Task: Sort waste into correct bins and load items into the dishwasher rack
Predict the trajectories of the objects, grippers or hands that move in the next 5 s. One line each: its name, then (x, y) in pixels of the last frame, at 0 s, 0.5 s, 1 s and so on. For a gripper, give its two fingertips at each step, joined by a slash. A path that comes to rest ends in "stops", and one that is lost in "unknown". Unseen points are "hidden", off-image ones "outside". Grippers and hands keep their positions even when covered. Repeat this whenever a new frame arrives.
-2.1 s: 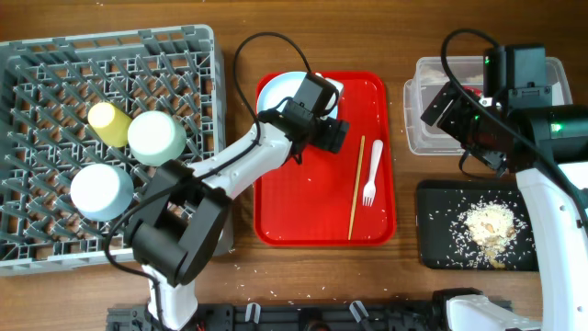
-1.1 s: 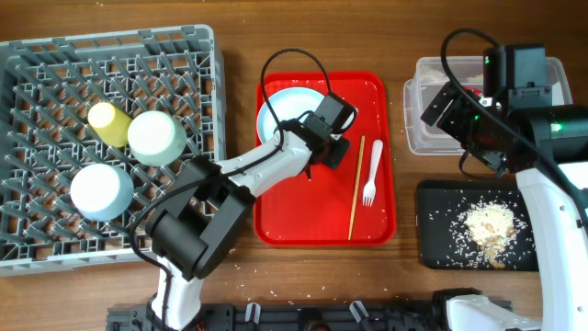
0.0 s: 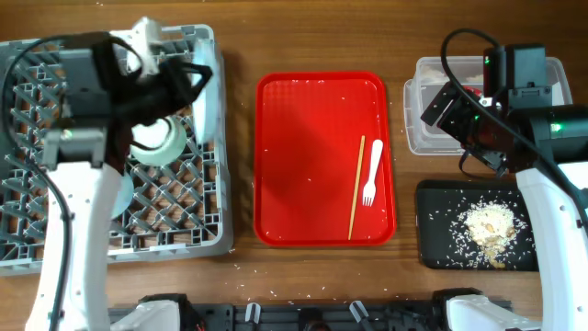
light blue plate: (204, 92) (202, 103) (208, 123) (208, 123) (208, 123) (208, 123) (208, 123) (208, 123) hidden (208, 123) (208, 123)
wooden chopstick: (356, 188) (356, 188) (356, 188) (356, 188) (356, 188) (356, 188) (354, 187) (331, 167) (221, 105) (185, 114) (188, 133)
robot's left gripper: (211, 72)/(211, 72) (198, 69)/(199, 67) (155, 111)/(176, 79) (230, 140)/(256, 133) (344, 178)/(369, 181) (342, 183)/(362, 189) (350, 186)/(355, 188) (343, 184)/(343, 184) (223, 111)/(224, 111) (168, 111)/(168, 110) (166, 120)/(183, 117)

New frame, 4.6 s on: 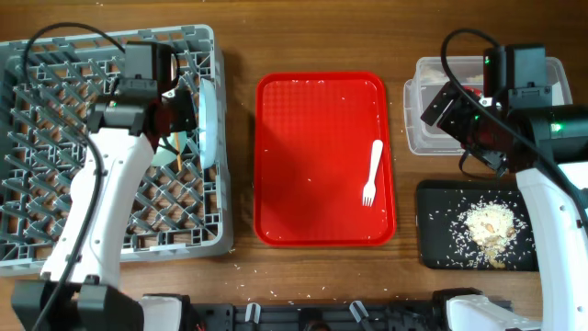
wooden chopstick: (177, 116) (191, 137) (191, 137) hidden (191, 137) stops
white plastic fork: (372, 173) (372, 173) (372, 173) (372, 173) (372, 173) hidden hidden hidden hidden (184, 116) (189, 124)
robot's left gripper: (172, 112)/(175, 112) (172, 126)/(192, 123) (198, 129)/(208, 126) (293, 144)/(318, 149) (370, 173)/(396, 181) (361, 167)/(377, 172) (363, 173)/(364, 173) (343, 159)/(343, 159) (166, 88)/(167, 88) (154, 92)/(182, 88) (173, 170)/(208, 153)

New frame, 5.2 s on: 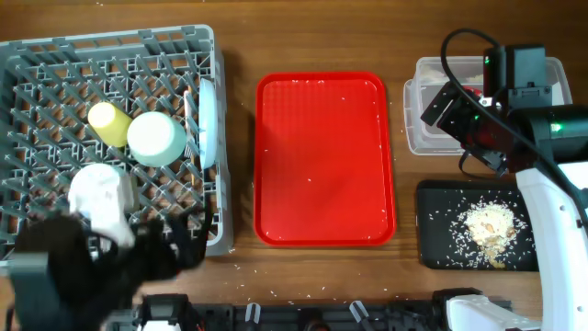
robot's left gripper: (165, 212)/(211, 201) (160, 262)/(208, 256) (168, 244)/(213, 235) (180, 212)/(220, 208) (170, 203)/(211, 196) (158, 173)/(206, 176) (165, 170)/(213, 176) stops
robot's right gripper: (432, 109)/(477, 139) (432, 109)/(477, 139) (432, 109)/(477, 140) (432, 109)/(477, 139) (432, 109)/(477, 139) (432, 109)/(477, 139) (432, 109)/(477, 139) (432, 109)/(477, 140) (432, 109)/(477, 140) (432, 109)/(477, 139) (446, 105)/(492, 138)

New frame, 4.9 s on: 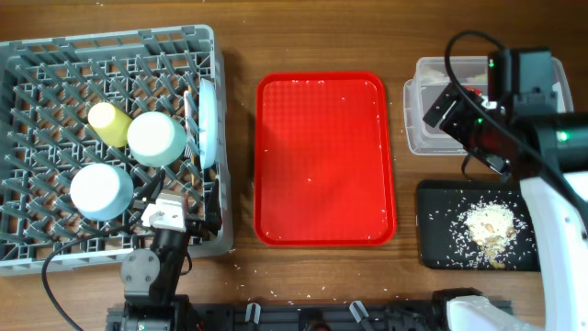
robot's right gripper: (435, 108)/(480, 140) (495, 129)/(541, 164) (453, 154)/(494, 174) (407, 170)/(445, 167) (405, 171)/(443, 163) (407, 172)/(453, 166) stops

